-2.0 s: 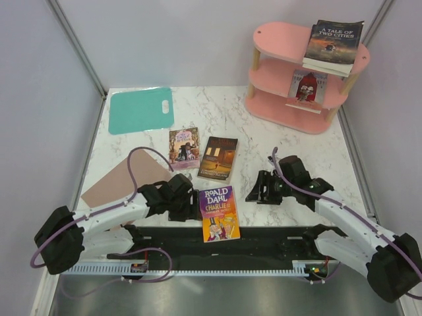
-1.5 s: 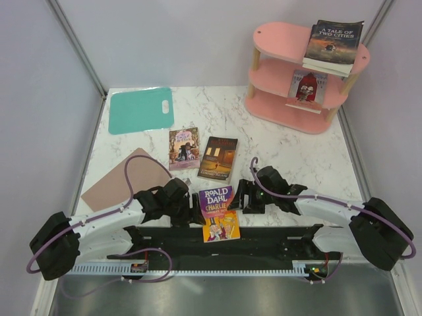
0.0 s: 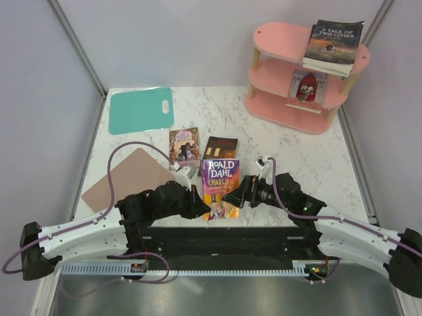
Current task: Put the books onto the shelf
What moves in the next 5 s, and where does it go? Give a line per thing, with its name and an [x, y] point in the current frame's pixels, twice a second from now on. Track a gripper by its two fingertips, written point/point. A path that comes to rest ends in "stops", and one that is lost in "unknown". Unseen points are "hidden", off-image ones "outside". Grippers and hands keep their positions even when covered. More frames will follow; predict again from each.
purple and orange Roald Dahl book: [221, 189] [235, 173] [237, 155] [239, 136] [241, 133] [244, 135] [247, 131] [252, 118] [257, 104] [278, 84] [307, 62]
robot's left gripper: [208, 208]/[209, 208] [220, 189]/[220, 189] [224, 163]/[224, 163] [225, 150]/[225, 150] [229, 153]/[229, 153] [228, 153]/[228, 153] [230, 155]/[231, 155] [232, 148]/[233, 148] [215, 161]/[223, 163] [220, 190]/[227, 192] [227, 194]/[234, 196]
robot's right gripper: [222, 199]/[233, 196] [230, 193]/[244, 190] [231, 177]/[245, 177] [239, 162]/[248, 159] [244, 163]/[252, 158] [247, 162]/[255, 156] [248, 159]/[251, 156] [252, 152]/[253, 152] [258, 127]/[259, 127] [265, 87]/[266, 88] [315, 47]/[315, 48]

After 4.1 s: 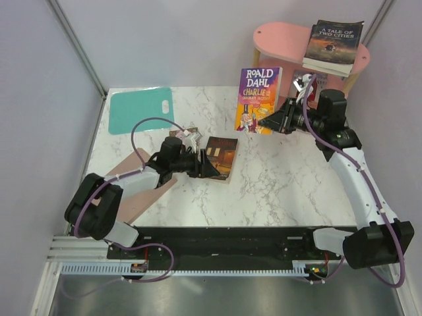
purple and orange Roald Dahl book: [258, 100] [287, 78] [315, 56] [338, 38] [335, 40] stops
robot's left gripper: [211, 172]/[219, 173] [224, 193]/[231, 195] [227, 194]/[234, 196] stops
robot's right gripper: [260, 122]/[261, 122] [274, 69]/[275, 69] [330, 48]/[330, 49] [334, 52]/[334, 54] [336, 45]/[334, 60] [340, 40]/[338, 60] [352, 41]/[349, 61] [327, 47]/[335, 62] [329, 70]/[329, 70] [332, 73]/[332, 73] [335, 67]/[335, 67]

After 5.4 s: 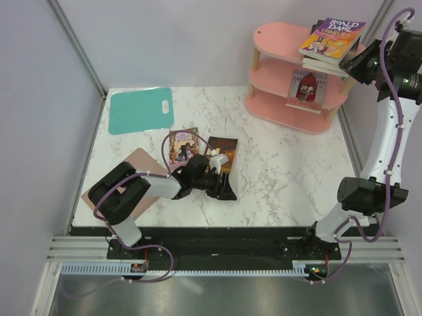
robot's left gripper: [229, 195]/[236, 198] [229, 195]/[237, 198] [231, 192]/[239, 195] [251, 121]/[262, 126] [230, 164]/[240, 169] [219, 194]/[229, 198] [219, 190]/[229, 194] [217, 163]/[230, 167] [198, 161]/[212, 162] [201, 162]/[214, 162] [203, 156]/[216, 155]
robot's right gripper: [343, 66]/[343, 66] [345, 62]/[345, 62] [320, 60]/[320, 60] [328, 63]/[328, 63] [338, 63]/[338, 63] [342, 62]/[342, 62] [340, 62]/[356, 71] [321, 73]/[341, 84] [248, 135]/[265, 139] [235, 162]/[248, 171] [221, 158]/[232, 166]

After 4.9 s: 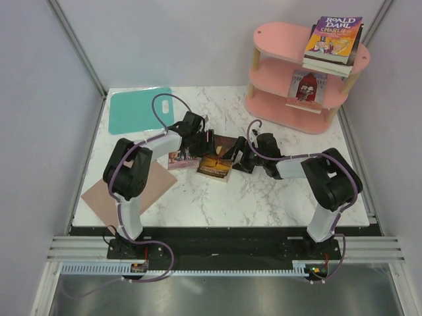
brown Edward Tulane book: [218, 157] [221, 157] [223, 157] [225, 153] [226, 149] [231, 144] [234, 139] [234, 138] [234, 139] [234, 140] [235, 144]
robot's left gripper: [204, 156]/[216, 156] [207, 156]/[215, 156] [207, 162]/[216, 162] [204, 165]/[212, 162] [213, 157]/[214, 157] [218, 151]/[218, 151] [220, 146]/[220, 146] [220, 145]/[220, 145] [220, 147]/[220, 146] [221, 147]/[221, 147] [221, 150]/[221, 150]
robot's right gripper: [221, 159]/[233, 167] [224, 160]/[232, 166] [229, 163]/[231, 164] [233, 158]/[234, 159] [231, 154]/[233, 156] [233, 157]/[240, 164] [240, 168]/[243, 172] [238, 166]/[240, 171] [240, 156]/[241, 159] [238, 160]/[239, 161] [239, 160]/[240, 160]

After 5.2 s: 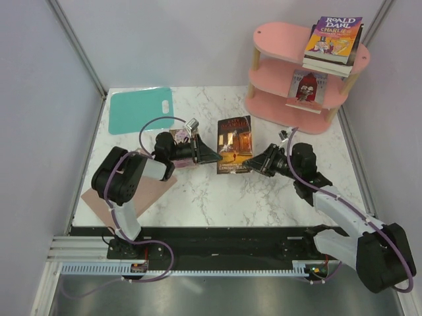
brown Edward Tulane book: [235, 145] [257, 130] [270, 118] [287, 107] [296, 101] [301, 90] [306, 91] [308, 90] [310, 92] stops
robot's left gripper: [221, 158]/[221, 157] [215, 177]/[216, 174] [212, 193]/[214, 186] [212, 177]/[217, 176] [184, 151]/[202, 151] [169, 160]/[190, 160] [170, 161]/[191, 161] [172, 162]/[193, 163] [175, 164]/[196, 167] [177, 167]/[198, 169] [178, 167]/[198, 170]
robot's right gripper: [245, 162]/[245, 163] [263, 142]/[264, 143] [274, 132]/[275, 133] [289, 121]/[290, 122] [299, 117]/[299, 118] [305, 102]/[305, 103] [311, 100]/[311, 102] [311, 102]/[311, 104] [313, 94]/[314, 110] [318, 94]/[321, 110] [325, 91]/[332, 107]

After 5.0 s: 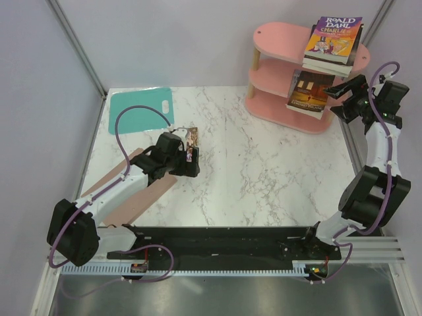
brown Edward Tulane book: [311, 93] [311, 93] [311, 93] [309, 91] [306, 88] stops
robot's right gripper: [325, 91]/[332, 107] [324, 92]/[331, 108] [324, 98]/[326, 103] [324, 95]/[326, 99] [321, 90]/[323, 95] [320, 87]/[324, 96] [319, 89]/[323, 98] [317, 90]/[322, 99] [315, 94]/[319, 103] [325, 94]/[326, 95] [306, 114]/[306, 114]

